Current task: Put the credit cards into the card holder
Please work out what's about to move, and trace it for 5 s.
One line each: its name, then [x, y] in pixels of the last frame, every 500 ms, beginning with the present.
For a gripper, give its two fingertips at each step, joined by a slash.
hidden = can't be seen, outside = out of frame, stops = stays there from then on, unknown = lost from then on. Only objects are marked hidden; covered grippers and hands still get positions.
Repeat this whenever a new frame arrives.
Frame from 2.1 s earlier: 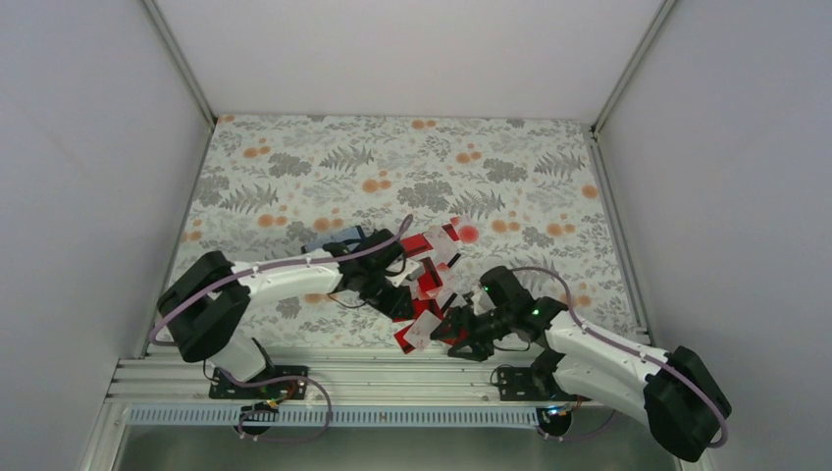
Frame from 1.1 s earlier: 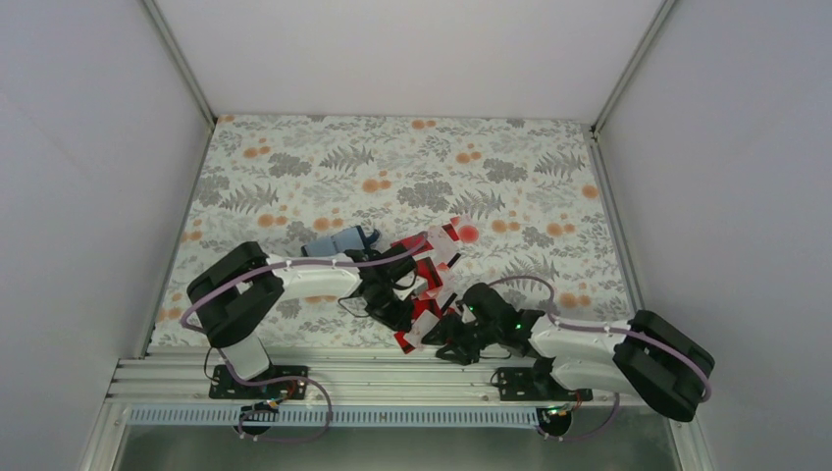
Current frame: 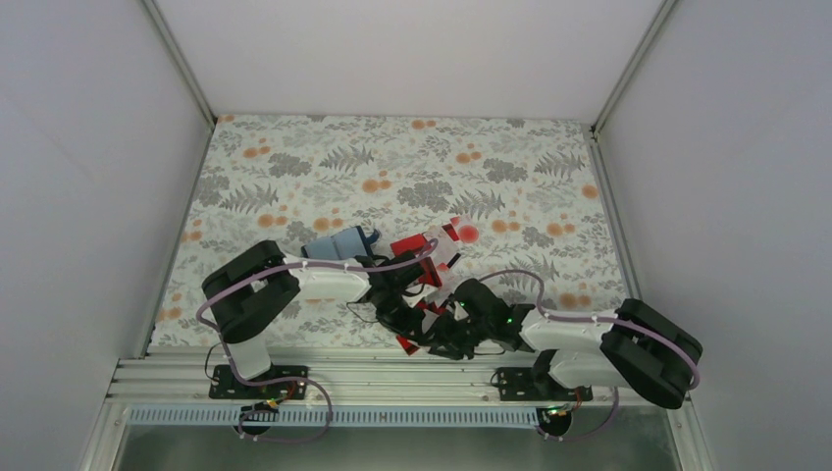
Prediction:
white credit card: [426, 323] [428, 315] [414, 310] [406, 302] [403, 302] [408, 294] [404, 288] [402, 273] [396, 252] [392, 230] [388, 219]
robot's left gripper: [420, 340]/[421, 341] [422, 335]/[423, 336] [412, 335]/[413, 335] [413, 331]/[414, 331] [393, 284]/[400, 285] [370, 295]/[381, 294] [375, 298]/[386, 295] [380, 288]/[395, 281] [382, 260]/[392, 249] [381, 242]/[388, 231] [384, 225]/[386, 221]
robot's right gripper: [419, 341]/[428, 348] [419, 331]/[427, 336] [412, 322]/[417, 324] [406, 315]/[407, 315] [407, 311]/[408, 311] [419, 298]/[420, 299] [417, 290]/[418, 291] [415, 276]/[416, 277] [409, 254]/[409, 255] [405, 234]/[405, 235] [404, 228]/[404, 229]

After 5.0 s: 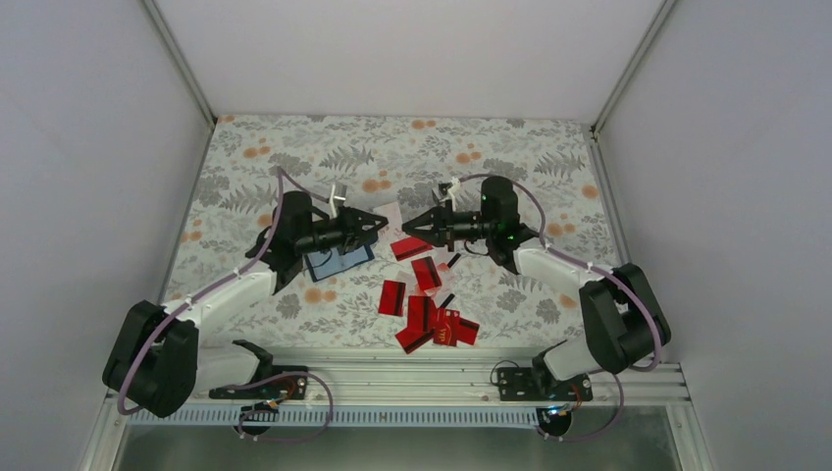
white credit card: [387, 219] [381, 210] [336, 246] [328, 257] [326, 264] [329, 258] stops
robot's left gripper: [384, 224]/[386, 221] [380, 211]/[380, 210] [332, 239]/[332, 239] [318, 256]/[319, 256] [324, 259]/[324, 258] [327, 252]/[327, 252] [327, 252]/[328, 252] [328, 251]/[328, 251] [328, 249]/[328, 249] [327, 255]/[327, 255] [328, 257]/[329, 257]
robot's right gripper: [404, 227]/[404, 228] [396, 204]/[401, 212] [374, 223]/[384, 227] [354, 233]/[366, 234] [349, 232]/[359, 233] [352, 241]/[360, 243] [354, 246]/[362, 248] [356, 249]/[363, 250] stops

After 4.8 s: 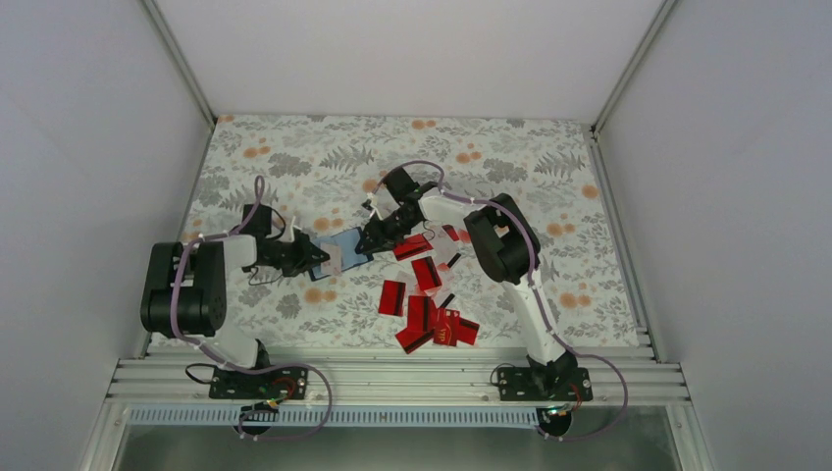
white credit card: [331, 260] [332, 256] [334, 251] [336, 248] [337, 247] [339, 246] [342, 246] [344, 245] [346, 245] stops
robot's left gripper: [328, 257]/[328, 257] [329, 253]/[329, 253] [330, 248]/[331, 248] [333, 246]/[333, 245] [334, 245]/[334, 245] [334, 242]/[335, 242] [340, 242]/[340, 242] [343, 243]/[343, 242] [343, 242]/[344, 242] [347, 242]/[347, 241] [350, 244]/[352, 243]
robot's right gripper: [357, 252]/[363, 253] [357, 253]/[363, 254] [357, 253]/[363, 255] [356, 253]/[362, 255] [357, 253]/[362, 255] [356, 253]/[362, 255] [357, 252]/[362, 253] [364, 239]/[370, 240] stops

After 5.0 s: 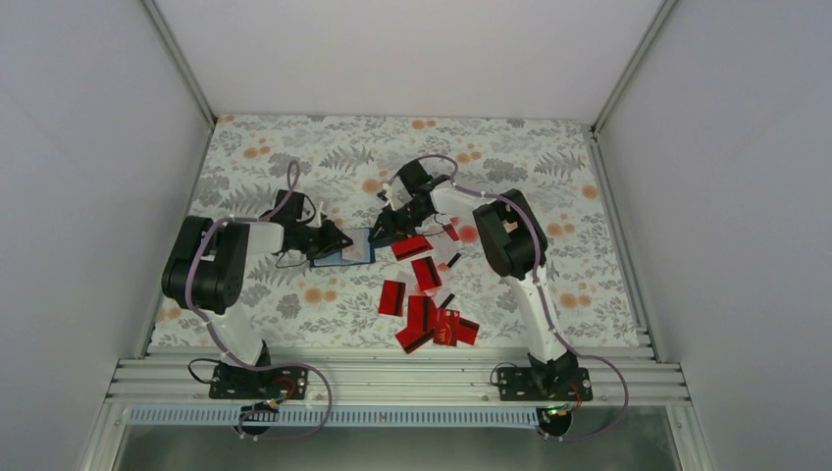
robot's left gripper: [349, 245]/[352, 243] [343, 245]/[355, 239] [343, 244]/[365, 236] [337, 244]/[367, 236] [341, 244]/[365, 239] [343, 247]/[372, 239] [347, 242]/[371, 235] [338, 246]/[343, 245] stops

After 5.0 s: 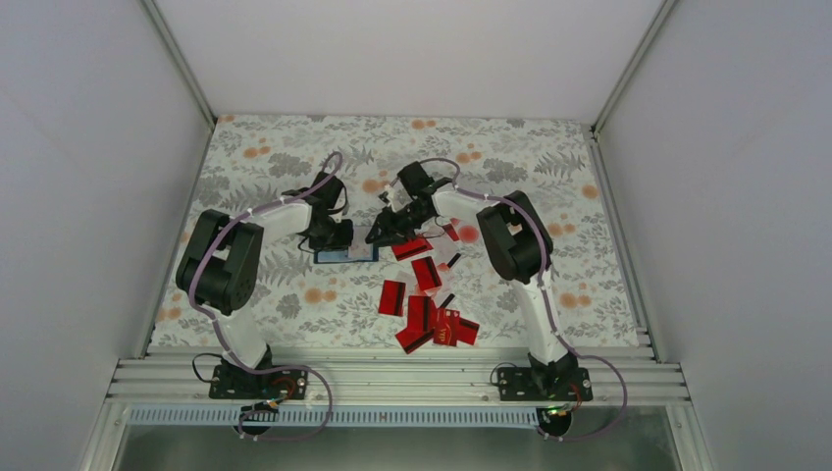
white credit card: [360, 246] [360, 245] [361, 245] [362, 245] [363, 245] [364, 244] [360, 244] [349, 245] [340, 245] [339, 243] hidden
robot's left gripper: [346, 247]/[347, 247] [347, 247]/[347, 247] [348, 247]/[348, 247] [349, 246]/[349, 246] [349, 246]/[350, 246] [352, 245]/[353, 245] [347, 242]/[348, 242] [318, 221]/[322, 220] [298, 218]/[312, 216] [314, 229]/[345, 226] [381, 281]/[396, 288]
robot's right gripper: [367, 242]/[375, 245] [366, 243]/[374, 246] [361, 241]/[369, 244] [366, 246]/[374, 248] [369, 244]/[377, 247] [362, 243]/[370, 245] [359, 237]/[367, 239] [340, 235]/[348, 237] [321, 229]/[329, 232] [367, 216]/[379, 217] [427, 297]/[450, 304]

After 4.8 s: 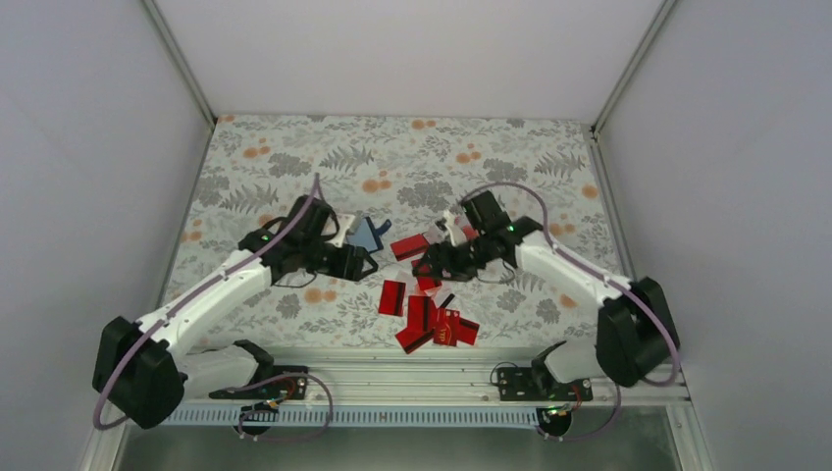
red credit card with black stripe: [413, 337] [413, 337] [414, 337] [416, 337] [416, 337] [418, 340] [420, 344] [418, 342] [416, 328] [414, 315] [412, 304]
robot's left gripper: [355, 263]/[376, 267] [404, 305]/[416, 312] [401, 320]/[416, 328] [397, 332]/[412, 340] [394, 332]/[409, 340] [411, 336]/[421, 341] [408, 339]/[416, 343] [413, 341]/[419, 344] [415, 342]/[419, 343] [410, 335]/[415, 336] [398, 283]/[411, 286]
robot's right gripper: [413, 273]/[433, 276] [437, 329]/[461, 342] [430, 331]/[452, 350] [412, 333]/[439, 353] [406, 338]/[430, 357] [417, 337]/[438, 355] [411, 340]/[428, 354] [414, 338]/[425, 349] [417, 340]/[420, 343] [423, 330]/[424, 331] [436, 297]/[436, 298]

